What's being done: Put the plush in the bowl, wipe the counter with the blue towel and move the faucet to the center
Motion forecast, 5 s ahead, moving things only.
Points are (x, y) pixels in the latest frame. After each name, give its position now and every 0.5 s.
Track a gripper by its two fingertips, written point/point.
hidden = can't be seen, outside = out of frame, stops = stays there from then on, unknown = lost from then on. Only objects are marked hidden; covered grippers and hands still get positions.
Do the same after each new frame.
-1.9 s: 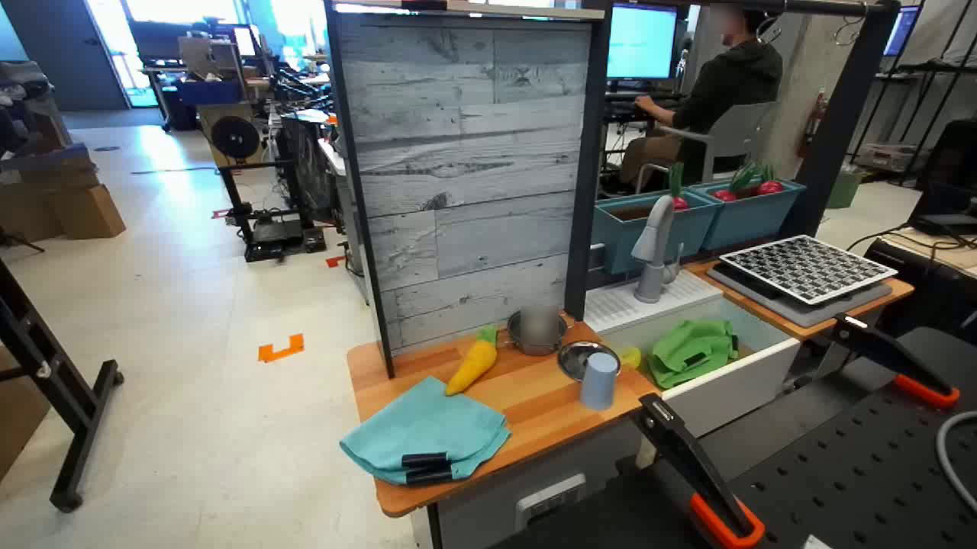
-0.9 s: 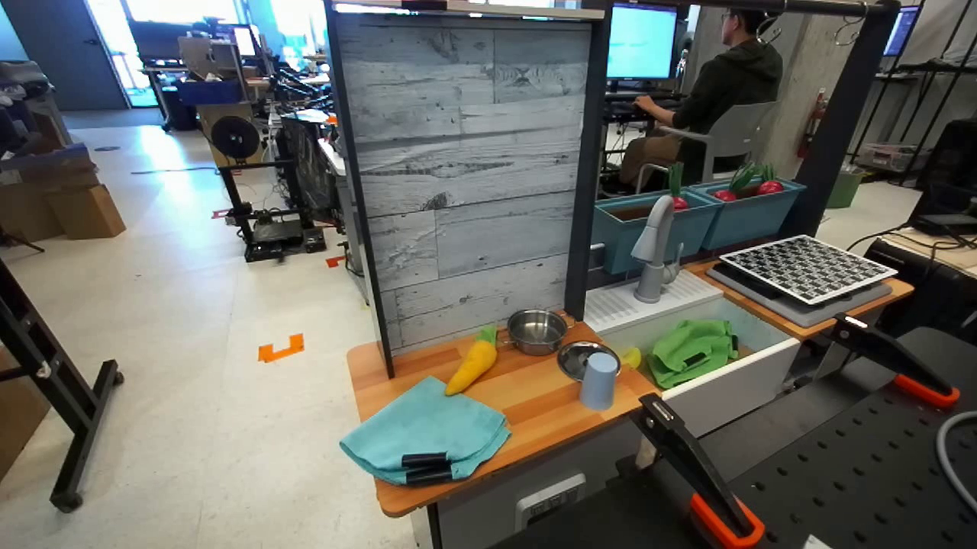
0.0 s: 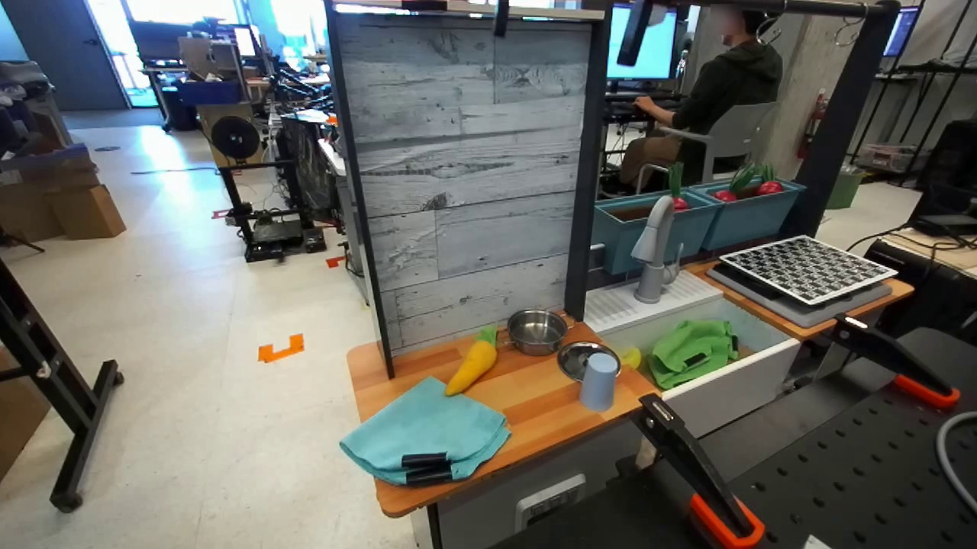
yellow plush carrot: (475, 361) (475, 361) (475, 361) (475, 361) (475, 361) (475, 361) (474, 362) (473, 359) (482, 337) (501, 316) (524, 312)
gripper: (623, 61)/(507, 36) (627, 174)/(542, 153) (592, 261)/(520, 241) (552, 315)/(487, 297) (531, 349)/(473, 331) (512, 365)/(458, 348) (492, 370)/(461, 361) (480, 367)/(472, 365) (484, 352)/(478, 351) (510, 312)/(504, 311) (535, 310)/(529, 308)

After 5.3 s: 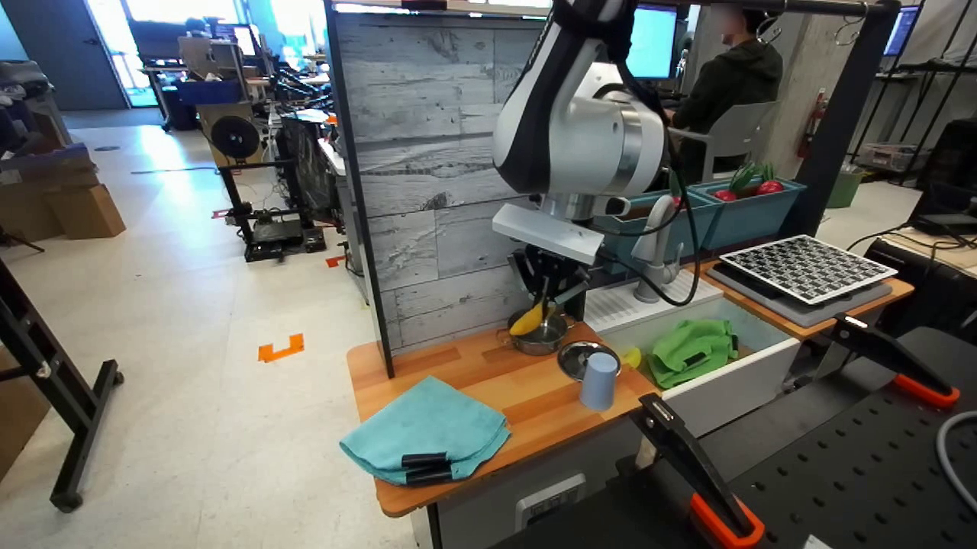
blue towel: (427, 435) (427, 435) (427, 435) (427, 435) (427, 435) (427, 435) (427, 435) (427, 435) (427, 435) (425, 429) (425, 414)
gripper: (543, 317)/(537, 315) (550, 325)/(539, 321) (562, 323)/(526, 307) (562, 331)/(511, 313) (529, 353)/(471, 344) (505, 372)/(442, 375) (495, 398)/(429, 409) (487, 415)/(420, 433) (484, 412)/(419, 432) (480, 407)/(418, 426) (480, 393)/(419, 407)

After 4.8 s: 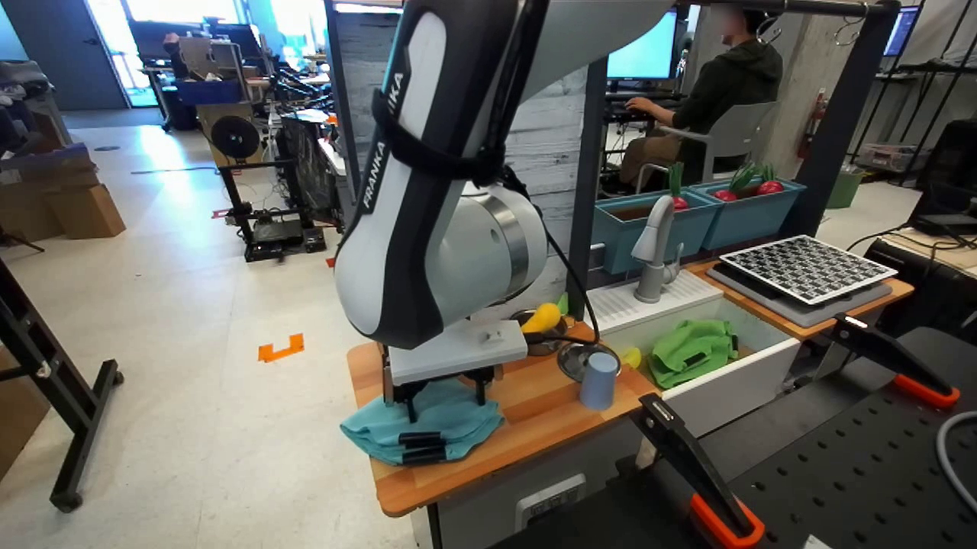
blue towel: (423, 421) (429, 404) (429, 403) (429, 403) (430, 403) (434, 401) (443, 394) (455, 384) (468, 373) stops
gripper: (478, 400)/(417, 416) (486, 381)/(427, 390) (498, 367)/(440, 369) (486, 377)/(427, 380) (479, 388)/(417, 394) (487, 392)/(426, 400) (496, 385)/(437, 393) (504, 376)/(446, 382) (519, 365)/(464, 367) (519, 366)/(463, 368) (524, 359)/(466, 362)

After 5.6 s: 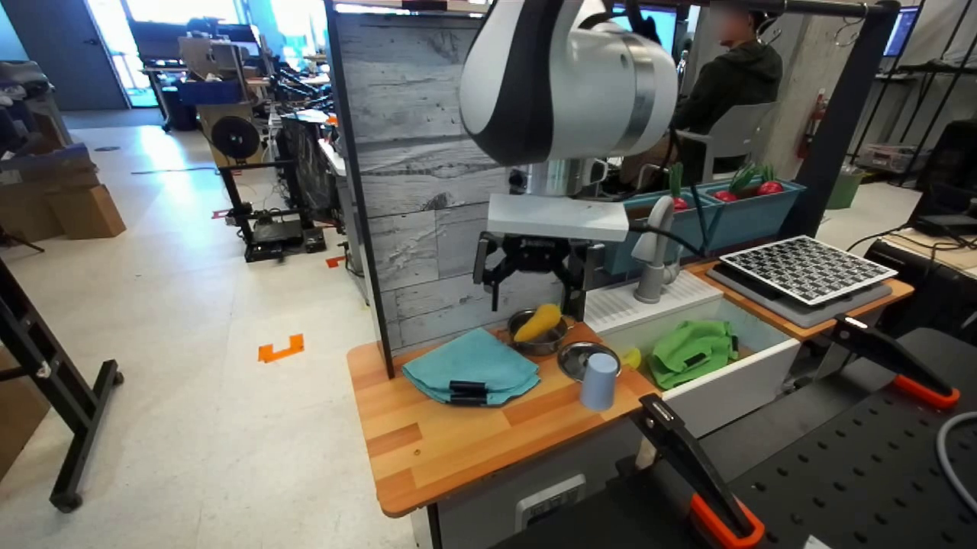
gripper: (560, 311)/(497, 309) (629, 290)/(568, 278) (678, 287)/(621, 265) (682, 270)/(630, 244) (696, 257)/(646, 229) (688, 246)/(638, 221) (686, 236)/(633, 215) (687, 233)/(634, 214) (659, 240)/(631, 231) (652, 240)/(637, 235) (656, 242)/(640, 238)

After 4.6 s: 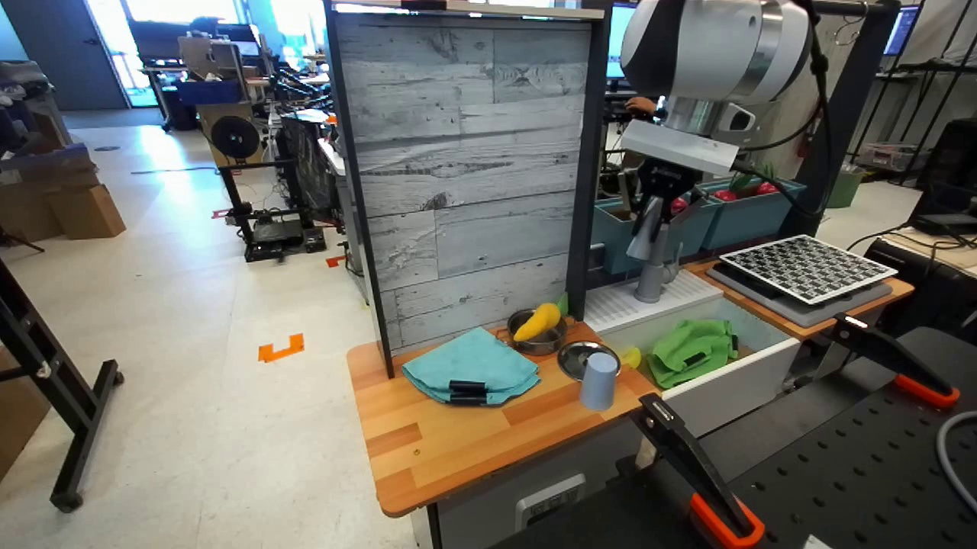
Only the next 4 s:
gripper: (653, 240)/(637, 235) (658, 243)/(642, 238) (664, 243)/(648, 239) (669, 244)/(652, 240) (673, 245)/(656, 241) (674, 245)/(658, 241) (731, 266)/(686, 255) (742, 272)/(684, 259) (739, 281)/(679, 266)

